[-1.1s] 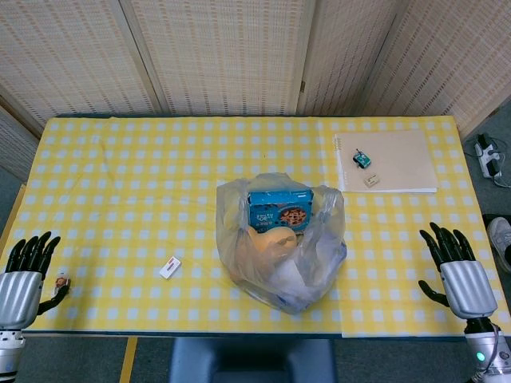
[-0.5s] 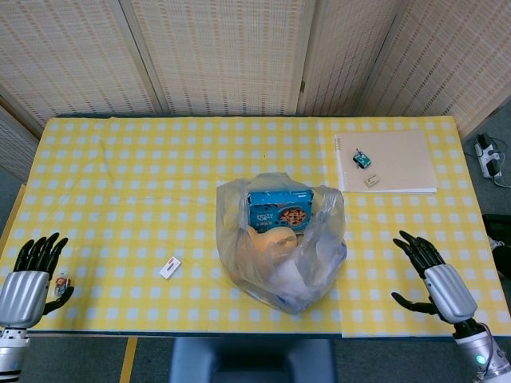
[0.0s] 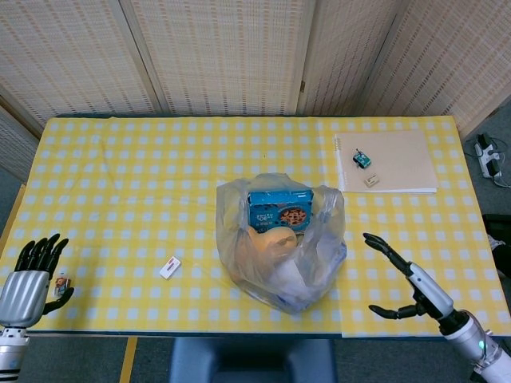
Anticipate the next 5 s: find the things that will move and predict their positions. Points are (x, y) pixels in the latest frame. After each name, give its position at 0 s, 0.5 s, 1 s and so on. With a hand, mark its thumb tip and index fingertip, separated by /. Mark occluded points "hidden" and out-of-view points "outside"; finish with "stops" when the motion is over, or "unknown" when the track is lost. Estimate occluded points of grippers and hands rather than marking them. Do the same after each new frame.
left robot hand: (73, 288)/(68, 239) (72, 288)/(67, 239) (66, 286)/(60, 237) (65, 286)/(57, 237) (64, 287)/(55, 237) (63, 287)/(54, 238) (61, 287)/(52, 238) (59, 288)/(49, 238) (57, 289)/(46, 239) (53, 290)/(40, 239) (49, 290)/(35, 239)
right robot hand: (370, 307)/(365, 241) (362, 278)/(345, 222) (346, 268)/(329, 223) (332, 266)/(306, 221) (316, 265)/(287, 221) (293, 272)/(263, 223) (272, 273)/(246, 224) (252, 266)/(228, 218) (232, 262)/(208, 212) (216, 257)/(193, 207) (204, 254)/(181, 209)

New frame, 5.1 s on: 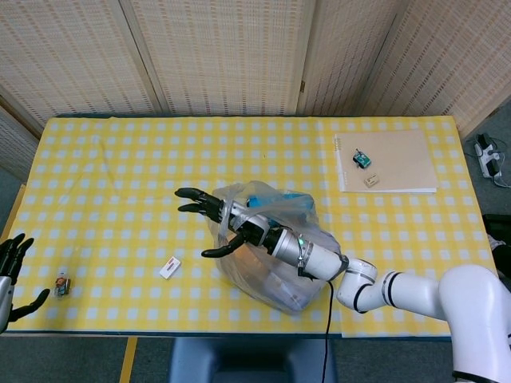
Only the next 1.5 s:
right robot hand: (202, 254)/(178, 209) (205, 244)/(180, 207) (214, 212)/(210, 218) (219, 199)/(232, 213)

